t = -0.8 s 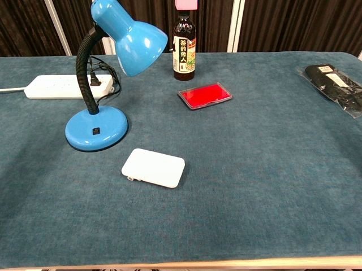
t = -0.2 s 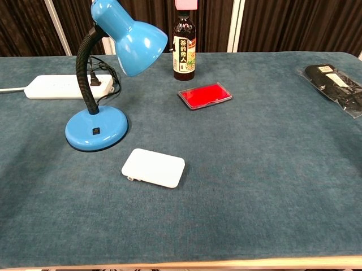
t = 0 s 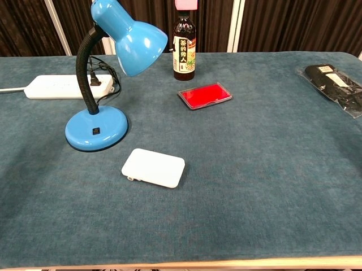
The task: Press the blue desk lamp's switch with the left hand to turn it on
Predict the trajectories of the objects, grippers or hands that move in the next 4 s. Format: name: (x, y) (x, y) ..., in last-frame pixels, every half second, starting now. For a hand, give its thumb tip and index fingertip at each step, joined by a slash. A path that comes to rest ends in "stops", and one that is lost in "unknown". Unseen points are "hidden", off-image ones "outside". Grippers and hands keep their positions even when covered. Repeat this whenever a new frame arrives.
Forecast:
left hand: outside (0, 133)/(20, 91) (51, 151)/(80, 115) (64, 159)/(91, 125) (70, 163)/(97, 129) (70, 167)/(97, 131) (70, 155)/(98, 113) (71, 133)/(100, 84) outside

